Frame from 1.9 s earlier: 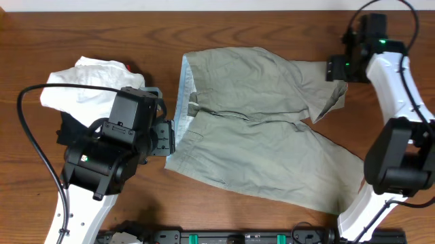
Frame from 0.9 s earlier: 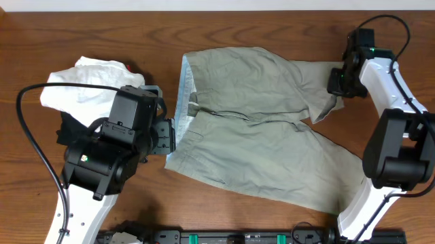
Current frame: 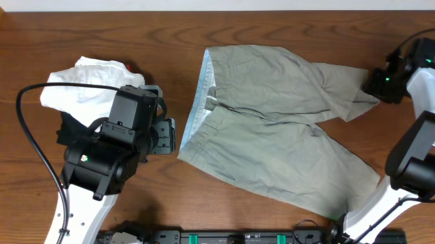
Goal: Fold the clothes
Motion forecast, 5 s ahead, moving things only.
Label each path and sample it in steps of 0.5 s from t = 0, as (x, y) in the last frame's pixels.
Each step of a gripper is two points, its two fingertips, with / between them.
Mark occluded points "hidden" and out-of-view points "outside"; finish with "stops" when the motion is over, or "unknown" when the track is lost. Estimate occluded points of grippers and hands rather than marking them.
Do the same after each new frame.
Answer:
robot's right gripper: (360, 87)/(370, 92) (338, 101)/(350, 107) (348, 81)/(348, 81) (361, 61)/(366, 65) (348, 88)/(358, 96) (346, 72)/(346, 72) (373, 49)/(374, 49) (376, 43)/(390, 57) (374, 70)/(384, 85) (366, 72)/(366, 73) (388, 47)/(388, 48)

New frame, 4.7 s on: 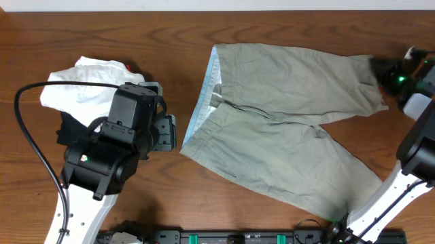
robot's right gripper: (374, 57)/(374, 57) (374, 61)/(373, 67) (363, 85)/(363, 90) (388, 87)/(396, 100) (371, 88)/(377, 99) (364, 87)/(369, 96) (365, 80)/(366, 83) (379, 52)/(379, 52) (373, 55)/(379, 65) (372, 70)/(376, 80) (353, 49)/(356, 56)

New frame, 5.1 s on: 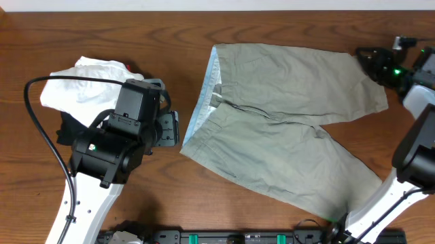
robot's right gripper: (359, 50)/(361, 57) (376, 77)/(378, 84) (344, 71)/(346, 75) (385, 70)/(385, 78) (365, 74)/(367, 84) (371, 47)/(371, 50) (357, 73)/(359, 80) (370, 72)/(382, 81) (378, 94)/(393, 104) (379, 105)/(386, 109) (387, 129)/(387, 129)

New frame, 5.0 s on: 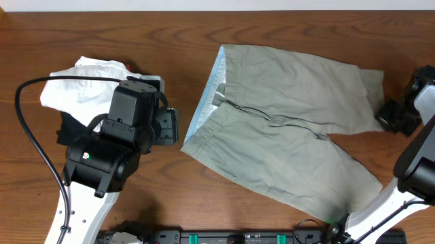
robot's left gripper: (151, 114)/(176, 115) (161, 110)/(189, 113) (218, 107)/(243, 116) (263, 119)/(285, 132) (268, 131)/(286, 143) (250, 155)/(251, 156) (227, 154)/(228, 155) (224, 151)/(225, 151) stops
robot's right gripper: (387, 129)/(387, 129) (390, 113)/(390, 113) (378, 120)/(378, 120) (369, 124)/(376, 129) (387, 88)/(395, 94) (368, 93)/(369, 94) (383, 91)/(383, 91) (391, 95)/(397, 101) (392, 106)/(401, 115) (390, 104)/(398, 112) (387, 100)/(392, 107)

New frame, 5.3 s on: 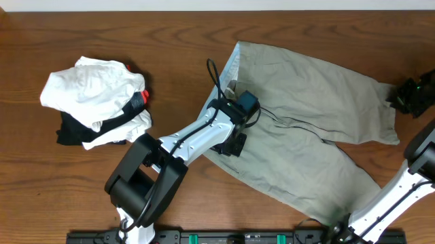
khaki green shorts: (297, 134) (297, 132) (301, 129) (303, 129) (304, 129) (304, 129) (306, 129) (311, 129) stops
robot's left gripper: (225, 149)/(227, 150) (225, 149)/(227, 150) (225, 149)/(227, 150) (223, 148)/(228, 150) (220, 116)/(234, 121) (171, 101)/(190, 103) (168, 103)/(190, 106) (168, 101)/(191, 105) (205, 111)/(224, 117) (236, 98)/(250, 111) (246, 101)/(252, 107)
robot's right gripper: (389, 100)/(391, 103) (388, 88)/(388, 88) (412, 72)/(412, 72) (421, 50)/(423, 62) (410, 67)/(414, 75) (388, 105)/(389, 106) (395, 128)/(395, 128) (406, 131)/(408, 133) (398, 103)/(401, 108) (383, 98)/(386, 103) (379, 105)/(383, 110)

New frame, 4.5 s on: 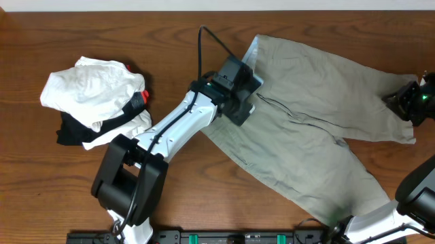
khaki green shorts: (311, 129) (311, 129) (311, 129) (311, 129) (308, 130) (289, 131) (277, 131) stops
robot's left gripper: (236, 98)/(250, 111) (246, 101)/(252, 107) (208, 104)/(208, 104) (203, 108)/(215, 113) (210, 119)/(210, 119) (180, 136)/(180, 136) (168, 143)/(177, 142) (165, 132)/(180, 131) (146, 106)/(167, 106) (132, 130)/(155, 130) (133, 129)/(156, 130)
robot's right gripper: (383, 98)/(386, 103) (379, 105)/(383, 110) (374, 106)/(378, 110) (363, 102)/(371, 108) (364, 102)/(372, 108) (359, 91)/(364, 95) (352, 81)/(355, 83) (341, 75)/(351, 82) (357, 83)/(370, 90) (308, 124)/(324, 127) (288, 140)/(290, 140)

